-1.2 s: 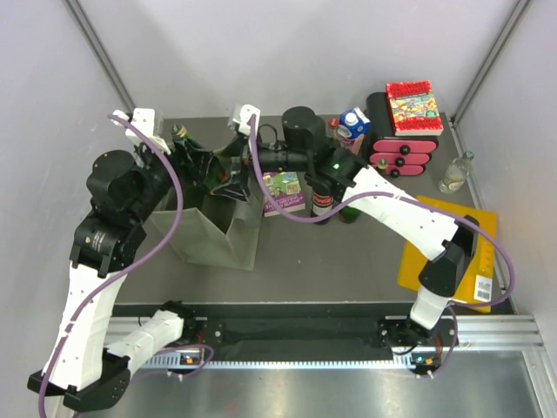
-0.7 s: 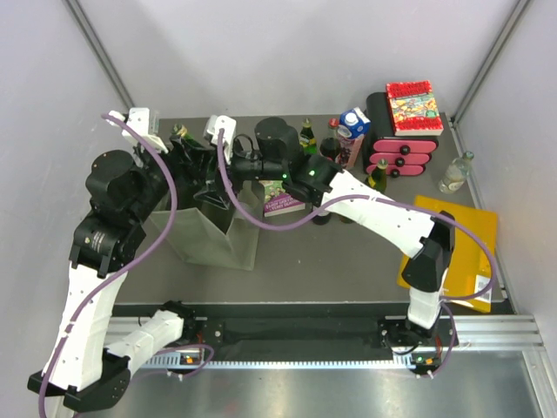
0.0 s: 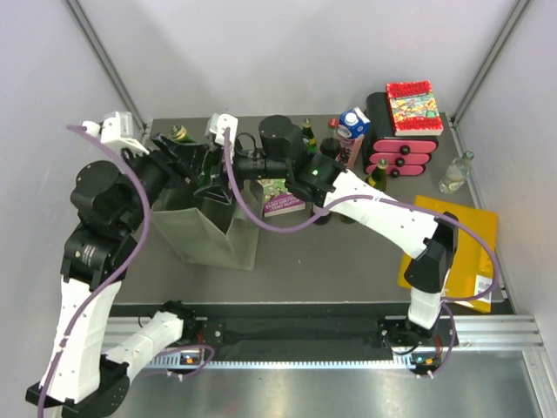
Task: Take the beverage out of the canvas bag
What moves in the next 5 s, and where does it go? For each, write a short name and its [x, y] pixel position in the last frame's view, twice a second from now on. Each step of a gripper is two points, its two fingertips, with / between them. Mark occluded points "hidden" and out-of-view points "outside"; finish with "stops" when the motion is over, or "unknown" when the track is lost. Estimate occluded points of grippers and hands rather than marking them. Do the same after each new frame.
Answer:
green glass bottle with yellow label: [199, 163] [208, 166] [228, 164] [248, 163] [262, 169] [276, 174] [285, 178] [295, 198] [303, 223] [307, 236] [311, 233]
robot's left gripper: [186, 149]/[205, 144] [158, 139]/[179, 130] [166, 136]/[190, 129] [184, 129]/[208, 126] [229, 125]/[248, 120] [266, 137]/[284, 136] [282, 141]/[291, 142] [299, 159]/[307, 163] [317, 197]/[324, 203] [321, 216]/[326, 224] [325, 217]/[330, 224]
robot's right gripper: [195, 191]/[201, 165] [206, 207]/[211, 183] [225, 191]/[231, 169] [244, 192]/[249, 169] [266, 199]/[271, 176] [273, 201]/[279, 180] [278, 204]/[284, 183] [293, 211]/[303, 181] [334, 215]/[351, 181] [351, 197]/[376, 172] [350, 195]/[375, 172]

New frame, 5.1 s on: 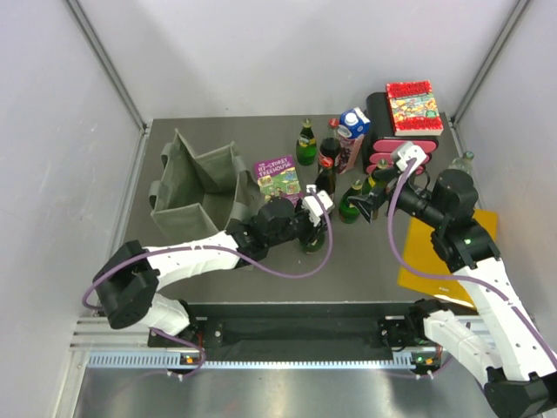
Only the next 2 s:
robot's left gripper: [324, 218]/[329, 225] [318, 200]/[337, 223] [309, 169]/[335, 190] [234, 126]/[273, 133] [195, 129]/[235, 132]
robot's right gripper: [350, 196]/[375, 172] [349, 196]/[373, 173] [361, 180]/[391, 163] [409, 145]/[452, 143] [441, 143]/[485, 148]

